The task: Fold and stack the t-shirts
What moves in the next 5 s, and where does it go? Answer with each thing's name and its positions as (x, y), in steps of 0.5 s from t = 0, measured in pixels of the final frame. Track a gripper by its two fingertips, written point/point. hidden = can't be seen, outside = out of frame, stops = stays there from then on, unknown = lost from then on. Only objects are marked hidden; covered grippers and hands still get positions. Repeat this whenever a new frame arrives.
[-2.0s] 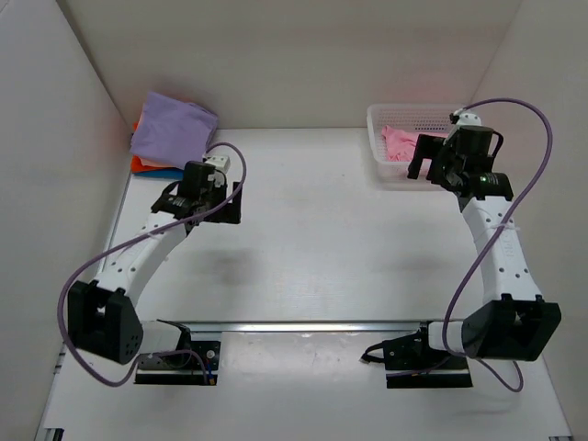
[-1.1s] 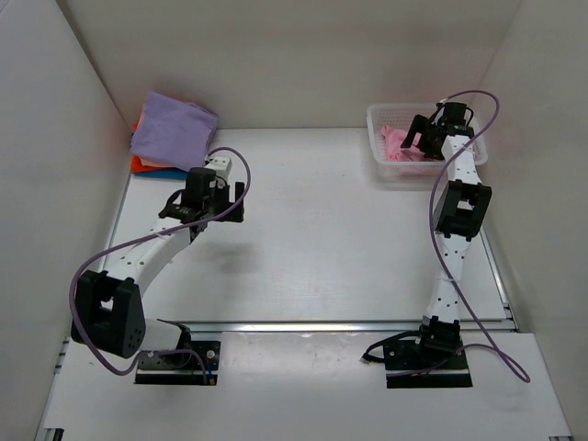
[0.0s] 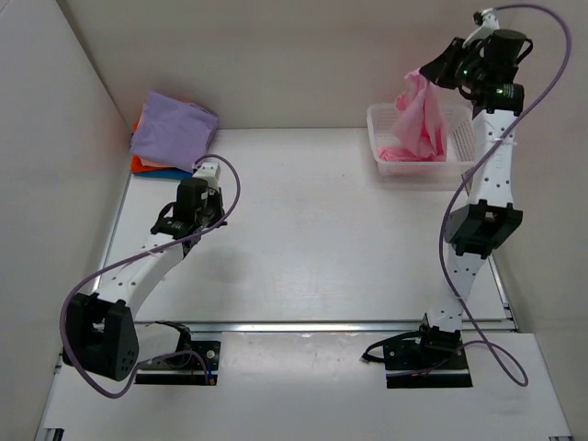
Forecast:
pink t-shirt: (419, 124) (387, 142) (366, 236) (346, 211) (341, 216) (368, 204) (412, 180) (320, 225) (301, 258) stops
robot's left gripper: (223, 211)/(223, 211) (228, 180)/(241, 183) (316, 224)/(326, 241) (324, 218)/(337, 237) (335, 212)/(358, 224) (377, 203)/(377, 203) (377, 190)/(377, 190) (243, 208)/(247, 206) (247, 222)/(254, 220) (261, 214)/(271, 213) (261, 210)/(265, 209)
robot's right gripper: (419, 69)/(421, 70) (461, 75)/(464, 74) (382, 126)/(383, 125) (354, 136)/(355, 135) (343, 139)/(344, 138) (419, 125)/(421, 125) (464, 60)/(467, 60) (285, 134)/(305, 132) (341, 177)/(368, 176) (357, 263)/(366, 265) (351, 232)/(364, 234)

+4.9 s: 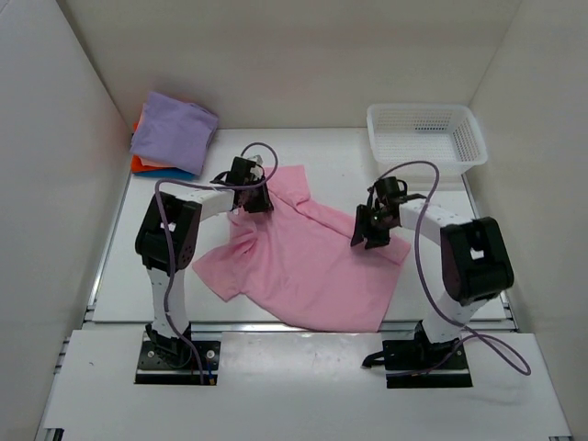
pink t-shirt: (300, 257) (293, 257) (292, 256) (290, 239) (294, 232) (294, 230) (290, 231) (290, 230) (290, 229) (291, 220) (288, 199)
robot's left gripper: (267, 210)/(271, 209) (253, 212)/(258, 209) (274, 199)/(279, 197) (263, 191)/(267, 189) (250, 192)/(258, 188) (221, 247)/(234, 245) (223, 249)/(223, 249) (222, 247)/(222, 247) (222, 247)/(222, 247) (212, 215)/(212, 215) (170, 132)/(170, 132)
robot's right gripper: (353, 244)/(366, 246) (346, 201)/(363, 201) (345, 274)/(362, 273) (345, 237)/(362, 238) (362, 217)/(386, 217) (377, 260)/(400, 265) (371, 233)/(373, 233) (374, 237)/(390, 243) (377, 255)/(393, 261) (383, 244)/(385, 244) (415, 182)/(417, 182)

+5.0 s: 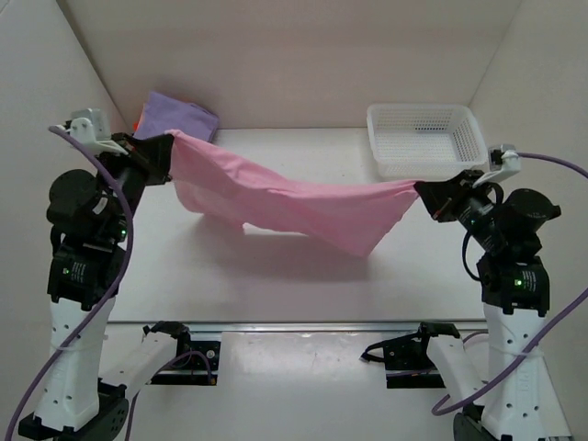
pink t-shirt: (288, 199) (273, 214) (299, 157) (291, 215) (289, 231) (291, 222) (291, 212) (291, 207) (289, 207) (288, 210) (288, 233)
robot's left gripper: (170, 131)/(170, 131) (203, 134)/(203, 134) (190, 120)/(190, 120) (209, 249)/(209, 249) (215, 274)/(215, 274) (209, 235)/(209, 235) (205, 218)/(205, 218) (206, 201)/(206, 201) (215, 199)/(217, 197) (227, 216)/(227, 216) (214, 254)/(219, 252)
robot's right gripper: (415, 182)/(417, 182) (375, 162)/(377, 163) (406, 120)/(408, 120) (379, 259)/(381, 260) (376, 283)/(378, 284) (380, 251)/(382, 252) (382, 235)/(384, 236) (383, 222)/(385, 223) (373, 213)/(378, 214) (349, 237)/(351, 238) (367, 265)/(369, 266)

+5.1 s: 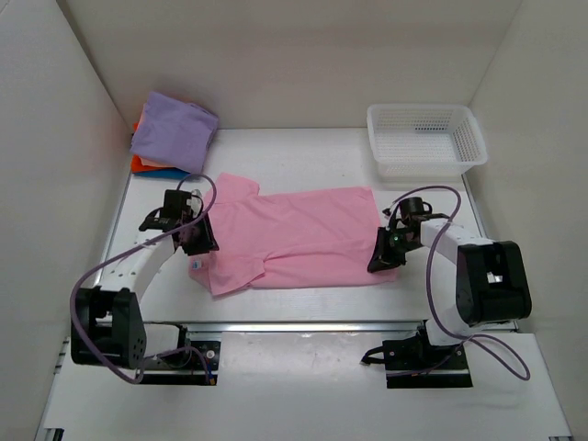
pink t-shirt: (288, 238) (288, 238) (288, 238) (288, 238) (288, 238) (288, 238) (289, 243) (292, 255) (292, 256) (293, 255) (298, 237)
robot's left gripper: (209, 250)/(218, 247) (207, 203)/(226, 198) (206, 190)/(225, 187) (219, 190)/(219, 190) (220, 194)/(220, 194) (217, 181)/(217, 181) (206, 197)/(206, 197) (204, 234)/(204, 234) (201, 244)/(205, 243) (230, 254)/(230, 254) (257, 201)/(257, 201)
robot's right gripper: (369, 268)/(372, 269) (364, 224)/(382, 228) (363, 207)/(381, 212) (361, 195)/(379, 201) (360, 185)/(378, 191) (365, 192)/(367, 192) (375, 192)/(377, 192) (384, 231)/(386, 232) (386, 236)/(397, 240) (369, 221)/(370, 222) (353, 249)/(355, 249)

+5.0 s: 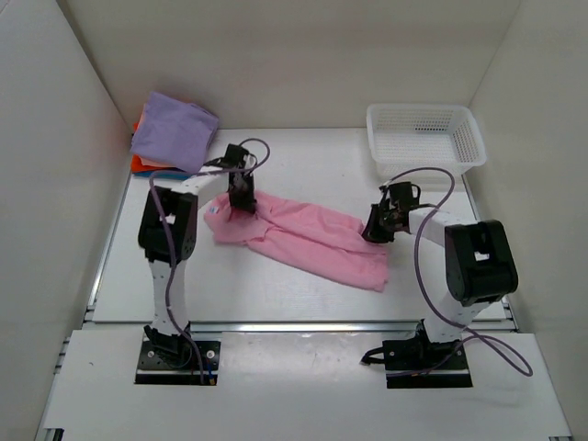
pink t-shirt: (299, 237) (288, 239) (286, 232) (287, 232) (288, 232) (288, 232) (288, 243) (286, 213) (285, 211) (284, 210) (284, 223)
robot's left gripper: (253, 211)/(253, 211) (282, 180)/(282, 180) (283, 166)/(283, 166) (251, 199)/(256, 198) (246, 298)/(252, 296) (262, 304)/(269, 303) (259, 316)/(259, 316) (254, 235)/(254, 235) (242, 229)/(251, 224) (251, 255)/(261, 250) (257, 247)/(257, 247)
robot's right gripper: (360, 242)/(362, 242) (318, 288)/(319, 289) (308, 279)/(309, 280) (318, 254)/(331, 256) (329, 291)/(343, 294) (323, 297)/(331, 299) (323, 318)/(325, 318) (315, 226)/(317, 227) (323, 228)/(336, 232) (314, 255)/(324, 259) (316, 252)/(317, 253)

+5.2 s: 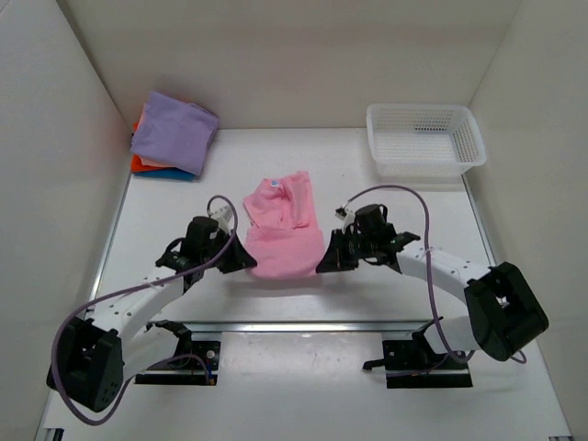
pink t-shirt: (284, 228) (284, 242) (283, 214) (283, 214) (283, 214) (282, 215) (281, 217) (281, 218) (283, 224) (286, 250) (286, 254)
robot's left gripper: (256, 263)/(256, 263) (251, 268)/(251, 268) (243, 182)/(252, 173) (245, 200)/(253, 191) (253, 187)/(253, 187) (252, 199)/(252, 199) (250, 214)/(250, 214) (250, 215)/(250, 215) (249, 232)/(249, 232) (252, 291)/(252, 291) (249, 284)/(249, 284)
robot's right gripper: (316, 270)/(318, 270) (320, 268)/(322, 268) (320, 178)/(330, 182) (319, 190)/(328, 193) (314, 191)/(316, 191) (318, 207)/(320, 208) (313, 210)/(322, 214) (313, 212)/(314, 212) (319, 243)/(320, 243) (332, 295)/(333, 295) (329, 280)/(330, 281)

